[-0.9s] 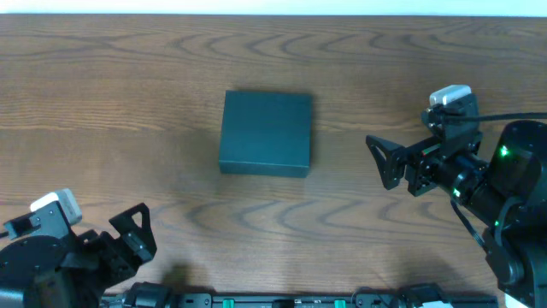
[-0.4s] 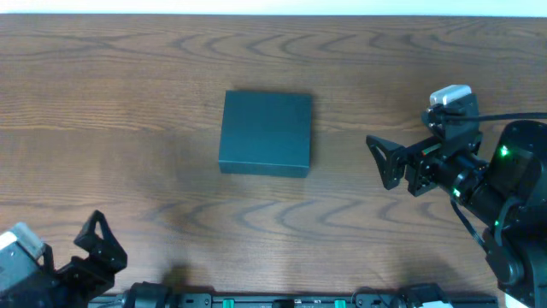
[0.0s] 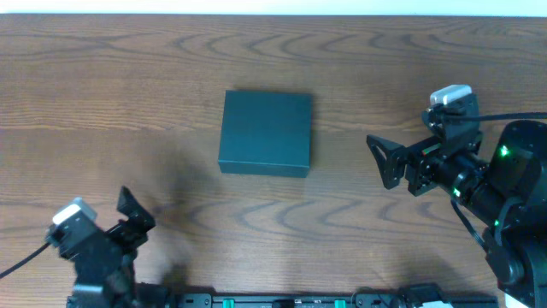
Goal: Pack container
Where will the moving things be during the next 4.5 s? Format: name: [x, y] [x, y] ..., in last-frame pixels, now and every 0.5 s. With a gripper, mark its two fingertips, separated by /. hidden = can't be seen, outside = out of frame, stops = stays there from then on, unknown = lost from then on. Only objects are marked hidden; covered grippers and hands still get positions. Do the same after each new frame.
robot's left gripper: [84, 215]/[126, 188] [107, 214]/[143, 189] [109, 217]/[144, 192] stops
robot's right gripper: [368, 137]/[417, 116] [368, 137]/[417, 116] [368, 137]/[417, 116] [368, 137]/[417, 116] [370, 136]/[420, 114] [373, 190]/[423, 163] [358, 217]/[398, 194] [356, 220]/[394, 198] stops

